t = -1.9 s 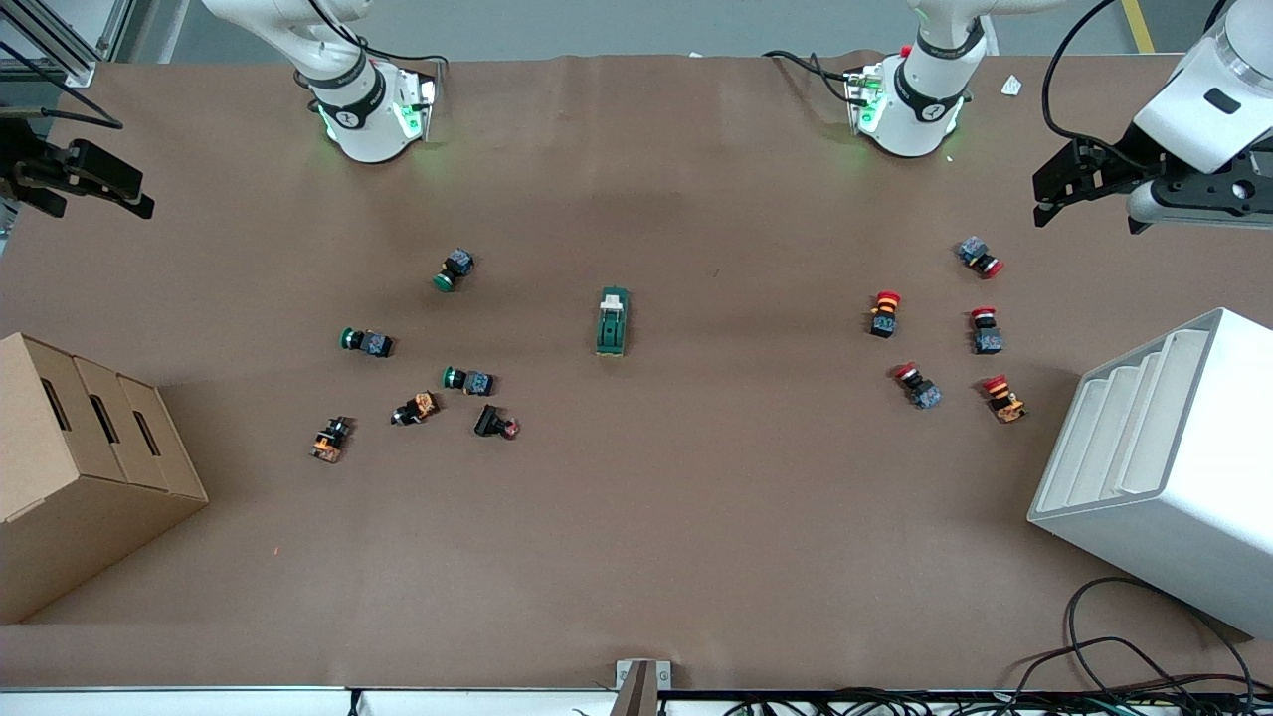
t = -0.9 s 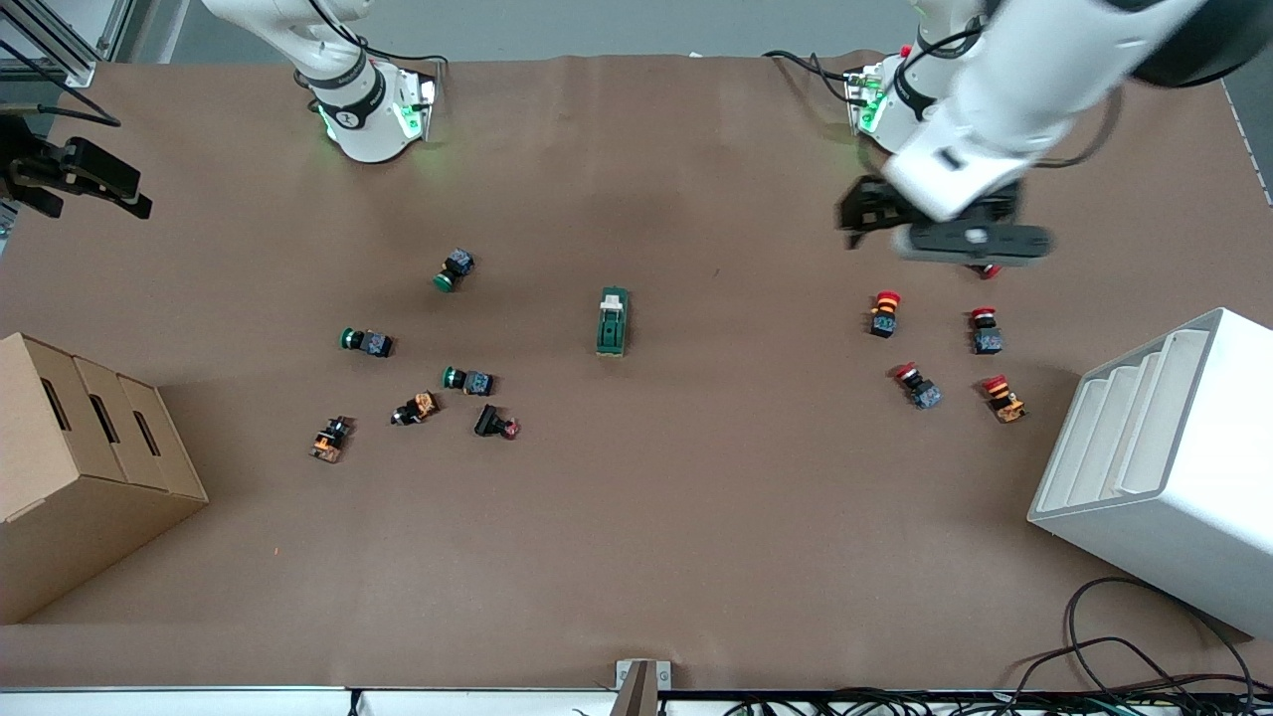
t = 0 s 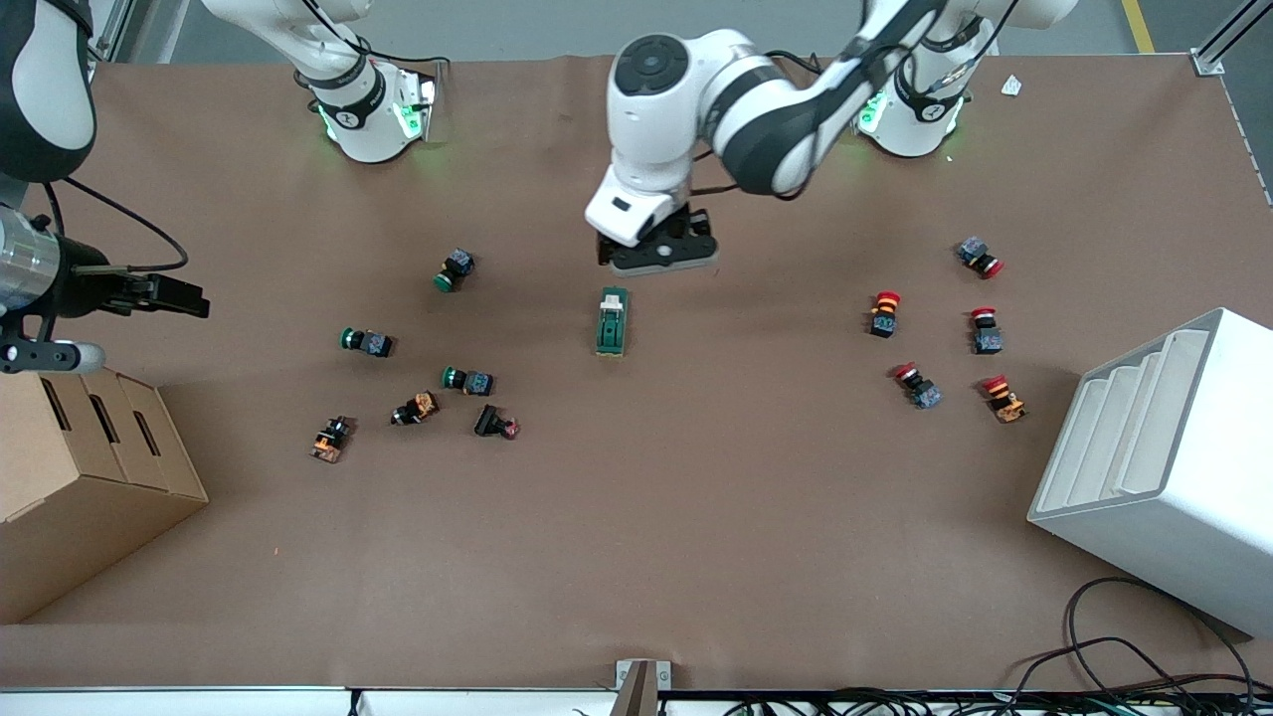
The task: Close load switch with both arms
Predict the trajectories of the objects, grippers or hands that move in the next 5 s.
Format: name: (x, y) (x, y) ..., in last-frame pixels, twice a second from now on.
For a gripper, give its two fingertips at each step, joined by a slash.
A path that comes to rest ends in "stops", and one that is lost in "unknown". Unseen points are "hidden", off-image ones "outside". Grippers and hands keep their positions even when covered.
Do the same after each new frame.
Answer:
white lever of green load switch: (613, 304) (613, 304) (613, 304) (613, 304) (613, 304) (613, 304) (613, 306) (612, 308) (611, 318) (609, 333) (609, 342)
robot's left gripper: (625, 273)/(685, 264) (596, 271)/(649, 262) (591, 280)/(639, 274) (587, 281)/(635, 283) (592, 294)/(640, 295) stops
robot's right gripper: (132, 307)/(203, 309) (207, 310)/(273, 319) (314, 322)/(370, 339) (427, 327)/(476, 350) (510, 320)/(556, 340) (573, 311)/(615, 332) (597, 298)/(638, 318) (606, 297)/(645, 319) (608, 299)/(646, 324) (610, 326)/(648, 354) (614, 338)/(652, 365)

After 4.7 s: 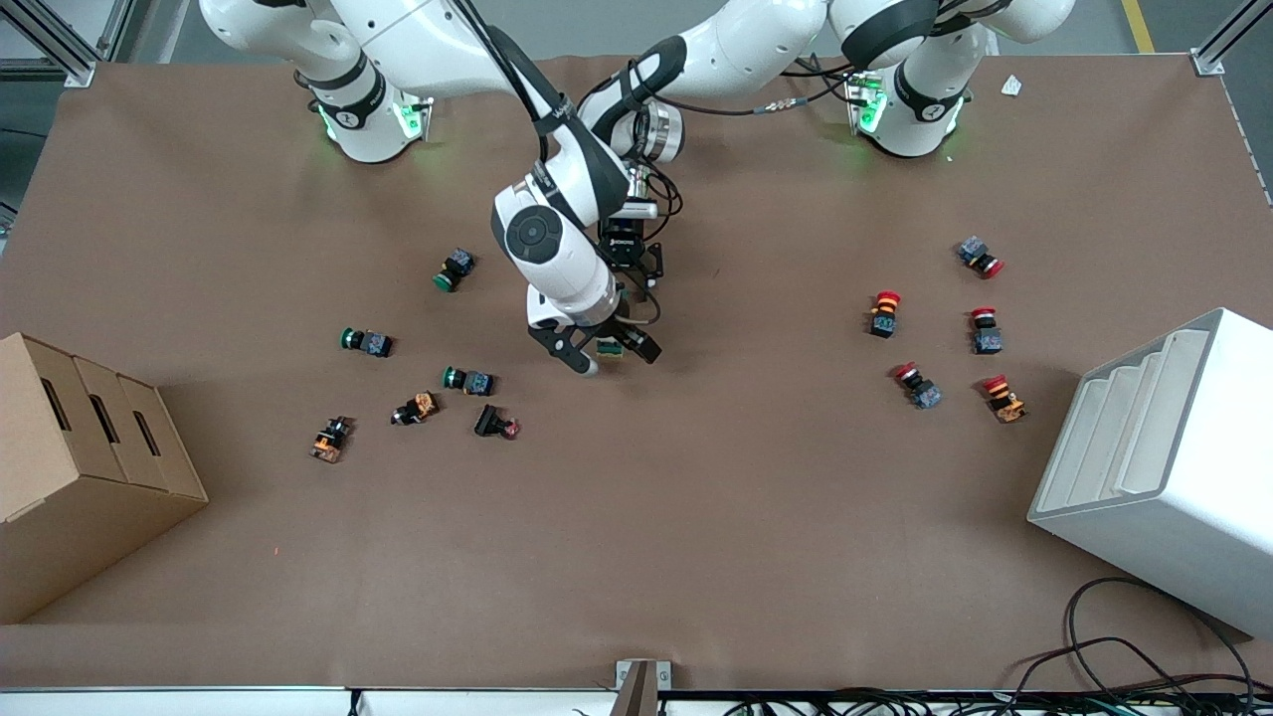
robot's left gripper: (595, 301)/(643, 303) (595, 301)/(643, 303) (597, 305)/(645, 306) (600, 309)/(648, 307) (571, 309)/(623, 301) (595, 350)/(655, 338) (613, 365)/(676, 353) (622, 371)/(688, 360) (683, 376)/(754, 363) (849, 357)/(936, 356) (1023, 266)/(1114, 263)
robot's right gripper: (612, 331)/(650, 358) (614, 342)/(652, 369) (593, 364)/(634, 387) (438, 403)/(488, 419) (261, 374)/(324, 378) (167, 308)/(235, 315) (130, 267)/(202, 274) (123, 250)/(197, 255) (113, 242)/(188, 247) (116, 242)/(191, 246) (99, 233)/(178, 235)

